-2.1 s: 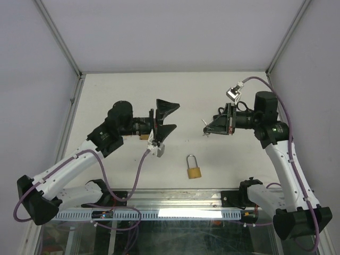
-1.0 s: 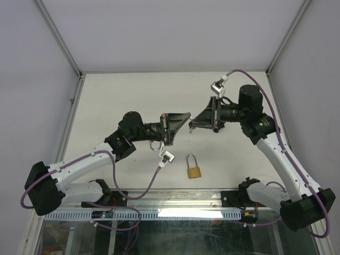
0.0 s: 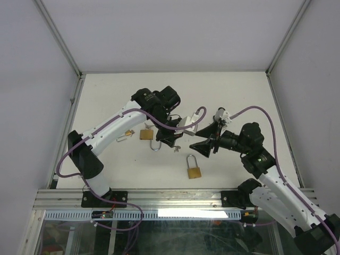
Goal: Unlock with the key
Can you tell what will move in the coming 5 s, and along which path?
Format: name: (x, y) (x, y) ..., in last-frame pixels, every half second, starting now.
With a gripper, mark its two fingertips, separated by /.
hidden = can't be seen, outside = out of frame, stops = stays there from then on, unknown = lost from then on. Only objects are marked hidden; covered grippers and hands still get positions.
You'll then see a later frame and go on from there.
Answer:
silver keys on a ring: (177, 148) (179, 146) (180, 145) (181, 147) (184, 147) (194, 143) (211, 137) (222, 133) (222, 134) (222, 134) (217, 142)
robot's left gripper: (173, 147)/(173, 147) (175, 146)/(175, 147) (176, 145)/(176, 145) (176, 145)/(176, 145) (177, 144)/(177, 145) (179, 133)/(173, 153) (205, 163)/(186, 170) (201, 172)/(182, 175) (199, 172)/(188, 174) (198, 169)/(189, 175) (188, 153)/(184, 163)
robot's right gripper: (190, 145)/(195, 133) (178, 149)/(182, 135) (178, 145)/(180, 140) (178, 145)/(179, 141) (179, 145)/(180, 144) (196, 135)/(196, 135) (222, 125)/(223, 125) (222, 129)/(223, 129) (223, 130)/(223, 130) (223, 130)/(223, 130) (216, 141)/(216, 141)

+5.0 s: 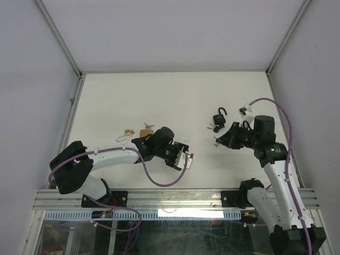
long-shackle brass padlock: hidden (181, 143) (181, 138) (182, 136) (183, 135) (183, 134) (183, 134) (184, 133) (185, 132) (186, 132) (188, 134)
silver keys on a ring: (217, 142) (199, 156) (197, 147) (196, 144) (195, 143) (196, 142) (195, 141) (196, 140) (196, 139) (195, 137) hidden
robot's left gripper: (188, 153)/(184, 163) (184, 140)/(183, 151) (183, 132)/(183, 142) (185, 129)/(185, 140) (185, 128)/(185, 139) (186, 128)/(186, 138) (186, 127)/(186, 138) (186, 127)/(186, 138) (187, 126)/(188, 136) (189, 124)/(190, 135) (192, 129)/(191, 140)
robot's right gripper: (217, 140)/(217, 140) (199, 156)/(199, 156) (196, 144)/(196, 144) (195, 139)/(195, 139) (194, 139)/(195, 139) (195, 139)/(195, 139) (194, 139)/(195, 139) (194, 137)/(194, 137) (195, 135)/(195, 134) (194, 132)/(194, 132) (192, 138)/(205, 128)

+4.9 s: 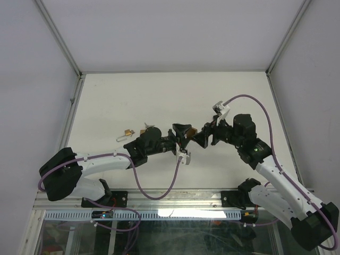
long-shackle brass padlock: (188, 133) (188, 137) (188, 137) (199, 112) (193, 95) (185, 91) (184, 90) (184, 89) (184, 89) (183, 89) (181, 92)
silver keys on a ring: hidden (198, 143) (198, 145) (211, 122) (206, 110) (200, 109) hidden (200, 98) (199, 103) (195, 102) (192, 102)
robot's left gripper: (191, 127)/(191, 138) (191, 130)/(190, 140) (192, 129)/(191, 139) (187, 108)/(191, 129) (184, 86)/(187, 108) (192, 95)/(192, 100) (191, 96)/(191, 98) (191, 94)/(191, 96) (189, 93)/(190, 96) stops
robot's right gripper: (191, 137)/(201, 129) (190, 137)/(198, 131) (188, 135)/(191, 133) (200, 126)/(201, 125) (199, 87)/(200, 85) (190, 92)/(191, 89) (190, 92)/(191, 88) (193, 96)/(199, 76) (201, 99)/(202, 94) (196, 98)/(196, 98) (191, 98)/(191, 98)

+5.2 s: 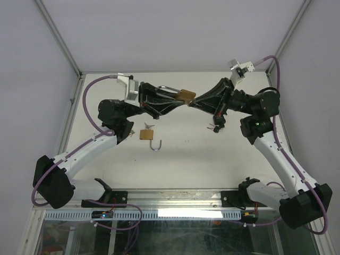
long-shackle brass padlock: (180, 95) (174, 113) (178, 113) (177, 110) (177, 107) (181, 111) (182, 113) (180, 114) (179, 117) (179, 122) (180, 128)
silver keys on a ring: (191, 103) (187, 120) (190, 124) (189, 125) (188, 118) (193, 127) (199, 130) (197, 130) (194, 131) stops
robot's left gripper: (185, 98)/(185, 101) (181, 114)/(181, 117) (184, 116)/(183, 119) (184, 114)/(183, 117) (183, 113)/(182, 116) (177, 102)/(178, 118) (164, 89)/(168, 113) (165, 100)/(164, 109) (171, 106)/(171, 106) (172, 118)/(172, 119) (177, 135)/(172, 144)
robot's right gripper: (189, 102)/(189, 102) (187, 119)/(187, 119) (192, 127)/(196, 113) (183, 117)/(184, 113) (182, 113)/(182, 112) (186, 119)/(187, 118) (190, 120)/(191, 119) (188, 120)/(188, 119) (186, 119)/(187, 118) (186, 118)/(187, 117) (186, 127)/(186, 127)

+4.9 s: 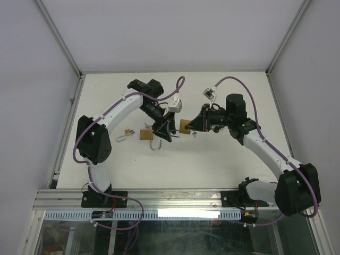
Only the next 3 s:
long-shackle brass padlock: (180, 127) (182, 129) (185, 131) stops
robot's left gripper: (176, 134)/(172, 141) (165, 134)/(166, 143) (162, 124)/(166, 135) (158, 117)/(164, 130) (114, 104)/(131, 107) (94, 132)/(112, 128) (99, 127)/(116, 125)
robot's right gripper: (186, 126)/(186, 126) (186, 135)/(187, 135) (191, 132)/(192, 132) (188, 121)/(197, 124) (214, 96)/(231, 97) (231, 131)/(249, 136) (230, 121)/(247, 125)

